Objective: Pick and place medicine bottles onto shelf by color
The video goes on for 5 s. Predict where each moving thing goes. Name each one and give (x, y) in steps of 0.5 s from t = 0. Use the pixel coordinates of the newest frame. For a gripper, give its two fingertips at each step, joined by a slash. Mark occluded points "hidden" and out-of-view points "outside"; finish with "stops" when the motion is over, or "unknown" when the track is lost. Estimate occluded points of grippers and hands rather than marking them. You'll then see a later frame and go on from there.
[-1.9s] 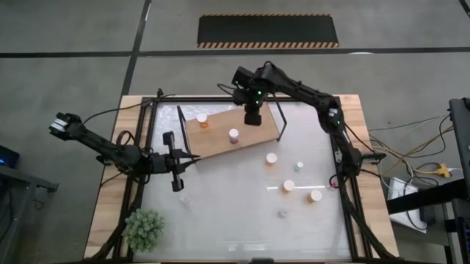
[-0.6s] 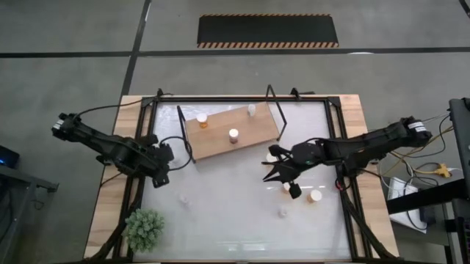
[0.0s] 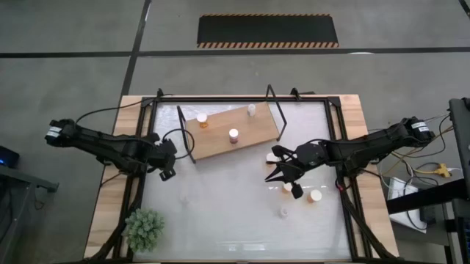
robot's left gripper: (170, 155)/(172, 159) (171, 150)/(175, 160) (172, 150)/(176, 159) (172, 151)/(176, 159) (173, 153)/(175, 158) (167, 162)/(169, 168) (186, 165)/(189, 171) (220, 159)/(221, 166) (220, 132)/(223, 138) (213, 136)/(217, 140) (211, 134)/(215, 139)
robot's right gripper: (264, 181)/(264, 181) (265, 181)/(265, 181) (266, 182)/(266, 182) (267, 182)/(267, 182) (267, 182)/(267, 182) (267, 182)/(267, 182) (270, 183)/(270, 183) (279, 179)/(279, 179) (286, 176)/(286, 176) stops

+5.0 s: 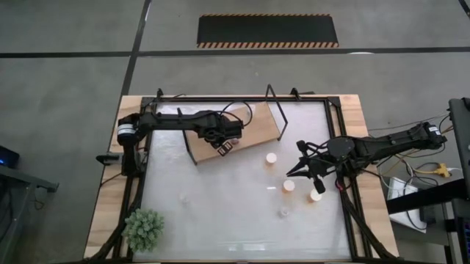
robot's left gripper: (211, 134)/(215, 139) (208, 136)/(212, 140) (208, 135)/(213, 141) (204, 131)/(211, 140) (210, 135)/(212, 140) (212, 136)/(212, 137) (211, 135)/(211, 135) (209, 135)/(209, 136) (205, 133)/(205, 134) (217, 134)/(217, 134) (231, 157)/(231, 158)
robot's right gripper: (287, 175)/(287, 175) (287, 175)/(287, 175) (287, 175)/(287, 175) (287, 175)/(287, 175) (287, 175)/(287, 175) (287, 176)/(287, 175) (287, 176)/(287, 176) (287, 176)/(287, 176) (287, 176)/(287, 176) (284, 174)/(284, 173) (269, 168)/(268, 160)

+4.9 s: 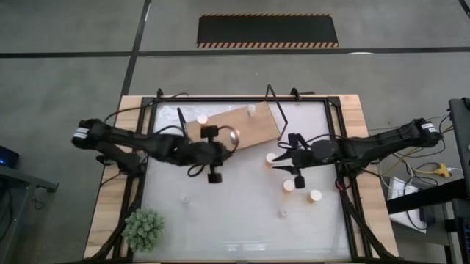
amber bottle with white cap: (271, 159) (271, 159) (271, 159) (271, 159) (271, 159) (264, 156) (256, 137) (256, 128) stops
robot's left gripper: (232, 152)/(233, 153) (227, 156)/(227, 157) (222, 154)/(222, 155) stops
robot's right gripper: (272, 166)/(272, 162) (267, 166)/(266, 152) (268, 167)/(265, 152) (269, 165)/(267, 151) (269, 163)/(267, 155) (264, 159)/(263, 150) (255, 137)/(255, 128) (256, 127)/(255, 118) (257, 127)/(256, 118) (257, 127)/(256, 118) (257, 127)/(256, 114)

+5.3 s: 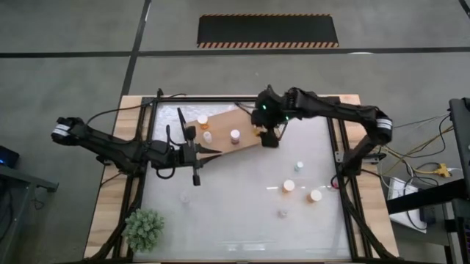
clear bottle with pink label: (184, 199) (184, 199) (184, 199) (184, 199) hidden hidden hidden hidden hidden hidden (240, 175)
robot's left gripper: (221, 153)/(222, 154) (227, 171)/(227, 172) (231, 180)/(231, 181) (206, 195)/(206, 196) (189, 200)/(190, 204) (183, 194)/(186, 207) (182, 193)/(184, 205) (180, 193)/(182, 205) (180, 196)/(182, 202) (201, 174)/(204, 180) (234, 173)/(237, 181)
robot's right gripper: (255, 135)/(254, 123) (255, 166)/(252, 154) (260, 173)/(257, 160) (266, 173)/(263, 161) (268, 174)/(265, 162) (268, 174)/(265, 162) (268, 174)/(265, 162) (268, 174)/(265, 162) (268, 174)/(265, 162) (268, 174)/(265, 162) (260, 174)/(258, 160)

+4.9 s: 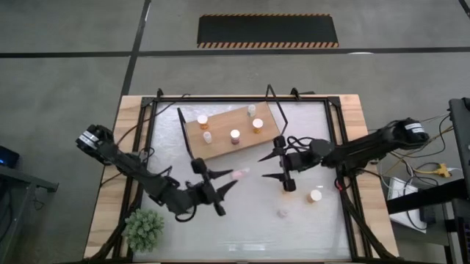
clear bottle with pink label: (239, 174) (242, 179) (241, 170) (243, 165) (243, 166) (238, 158) (236, 139) (231, 116) hidden hidden hidden
robot's left gripper: (233, 171)/(236, 179) (236, 173)/(239, 181) (234, 166)/(237, 174) (237, 162)/(240, 169) (237, 162)/(240, 170) (227, 158)/(232, 172) (209, 152)/(214, 166) (202, 148)/(208, 162) stops
robot's right gripper: (261, 174)/(259, 161) (253, 177)/(249, 163) (255, 174)/(252, 161) (247, 172)/(244, 158) (246, 169)/(244, 161) (239, 162)/(238, 155) (236, 132)/(236, 126) (226, 113)/(227, 107) (226, 111)/(227, 106) (229, 114)/(230, 109) (230, 116)/(232, 108)

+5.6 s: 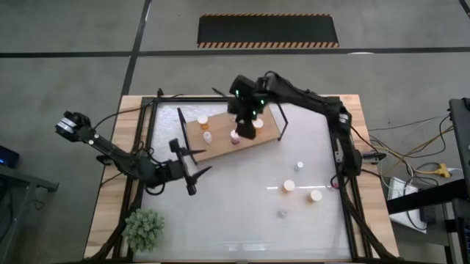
amber bottle with white cap: (288, 187) (288, 187) (288, 187) (288, 187) (288, 187) (288, 187) (283, 184) (279, 180) (256, 168) (236, 139) (228, 124)
robot's left gripper: (207, 151)/(212, 165) (210, 155)/(215, 169) (212, 157)/(216, 172) (214, 158)/(217, 173) (213, 157)/(217, 172) (213, 157)/(217, 172) (212, 156)/(217, 171) (208, 150)/(214, 164) (205, 149)/(211, 163) (198, 152)/(204, 167) (194, 149)/(199, 164)
robot's right gripper: (235, 131)/(235, 122) (245, 176)/(242, 166) (277, 183)/(276, 172) (290, 187)/(289, 176) (289, 192)/(288, 181) (288, 195)/(287, 181) (286, 192)/(286, 183) (277, 186)/(278, 176) (255, 172)/(257, 161) (235, 140)/(239, 131) (219, 123)/(222, 115)

